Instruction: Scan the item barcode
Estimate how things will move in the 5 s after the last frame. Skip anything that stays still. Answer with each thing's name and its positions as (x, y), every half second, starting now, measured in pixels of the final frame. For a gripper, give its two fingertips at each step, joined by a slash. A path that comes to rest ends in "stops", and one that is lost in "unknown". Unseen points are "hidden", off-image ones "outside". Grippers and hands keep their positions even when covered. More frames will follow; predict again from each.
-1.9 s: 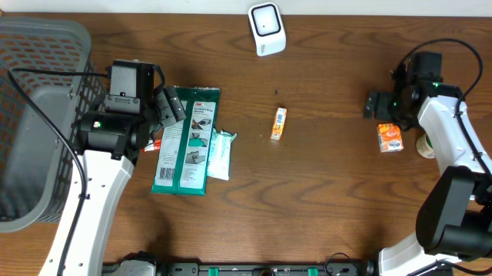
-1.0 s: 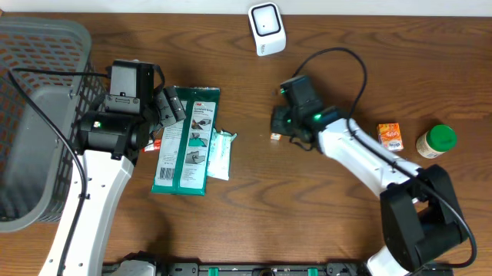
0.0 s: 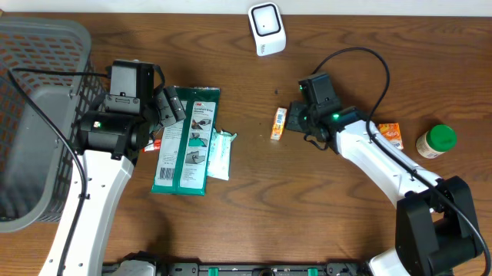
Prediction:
small orange tissue pack: (278, 123) (268, 122) (261, 120) (261, 120) (260, 120) (280, 122) (311, 125) hidden hidden hidden hidden
robot's right gripper: (294, 117)/(294, 117) (281, 128)/(281, 128) (273, 124)/(277, 124) (267, 116)/(280, 120) (261, 117)/(264, 118) (284, 124)/(285, 124) (339, 96)/(341, 96) (350, 14)/(352, 13) (290, 7)/(291, 6) (275, 16)/(276, 15) (271, 16)/(272, 15)

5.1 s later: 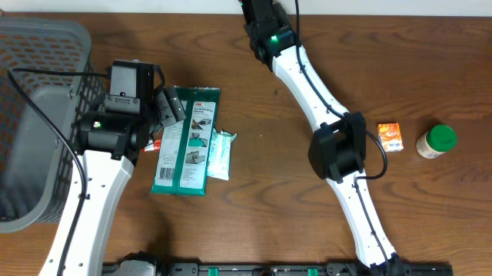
small orange tissue pack: hidden hidden hidden hidden (370, 69) (397, 87) (405, 106) (409, 106) (408, 103) stops
small orange tissue pack: (390, 137) (390, 137) (390, 137) (390, 137) (390, 137) (390, 137) (390, 137) (390, 137) (393, 138) (401, 140) (401, 140)
robot's right gripper: (272, 15)/(273, 15) (273, 17)/(274, 17) (278, 11)/(279, 11) (281, 32)/(282, 31) (357, 45)/(359, 44) (402, 86)/(404, 86) (387, 108)/(416, 109) (373, 107)/(408, 109) (361, 127)/(371, 129) (367, 137)/(384, 138) (331, 132)/(350, 137)

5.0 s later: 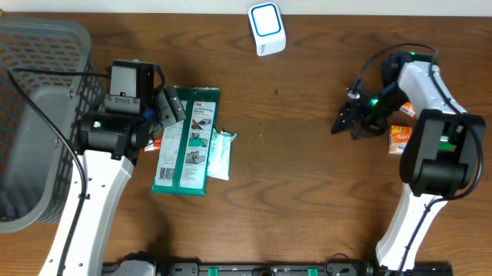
green 3M gloves package: (186, 141) (186, 141) (185, 141) (182, 142) (181, 143) (181, 143) (178, 143) (174, 144) stops
robot's right gripper: (331, 132)/(350, 137) (289, 137)/(308, 137) (227, 142)/(251, 135) (201, 141)/(228, 130) (197, 126)/(226, 117) (198, 131)/(218, 125) (193, 132)/(202, 128) (196, 129)/(211, 123) (213, 145)/(232, 140) (209, 158)/(227, 152) (211, 157)/(226, 152)

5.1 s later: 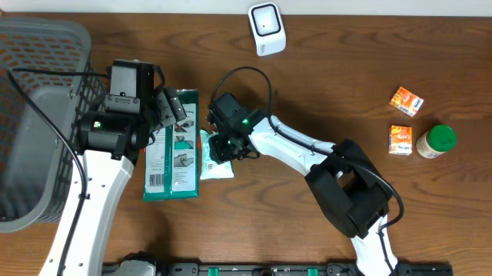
pale mint wipes packet: (216, 155) (226, 150) (244, 155) (260, 167) (262, 209) (251, 221) (247, 224) (248, 224) (248, 224) (245, 231) (240, 248)
robot's right gripper: (213, 157)/(224, 153) (230, 146)/(230, 146) (253, 135)/(253, 135) (259, 158)/(261, 158) (262, 205)/(263, 204) (244, 229)/(245, 217) (249, 232)/(251, 212) (247, 218)/(253, 192) (250, 222)/(255, 196) (243, 236)/(246, 222) (239, 248)/(239, 237)

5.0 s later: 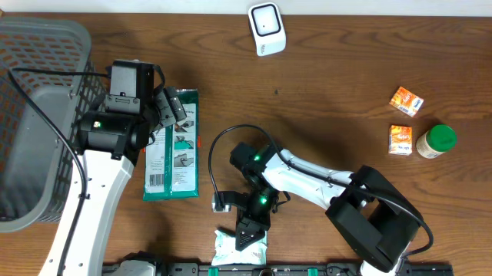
robot's right gripper: (239, 248)/(239, 237) (238, 247)/(239, 237) (238, 247)/(239, 237) (238, 247)/(239, 233) (247, 233)/(252, 214) (246, 250)/(248, 232) (250, 250)/(250, 243) (247, 252)/(247, 242) (245, 254)/(245, 247) (244, 252)/(244, 252) (244, 252)/(244, 252)

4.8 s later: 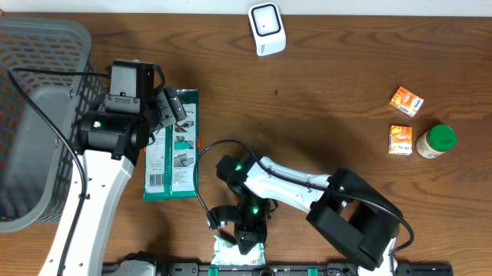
pale mint wipes packet: (238, 251) (238, 251) (238, 251) (238, 251) (239, 248) (240, 230) (241, 212) (257, 145) (277, 70) (280, 34) (270, 24)
robot's right gripper: (244, 252)/(244, 252) (244, 252)/(244, 252) (244, 252)/(244, 252) (244, 252)/(244, 252) (244, 252)/(244, 252) (246, 242)/(246, 242) (246, 209)/(246, 209) (264, 139)/(264, 139) (284, 99)/(284, 99) (285, 14)/(285, 14) (264, 4)/(264, 4)

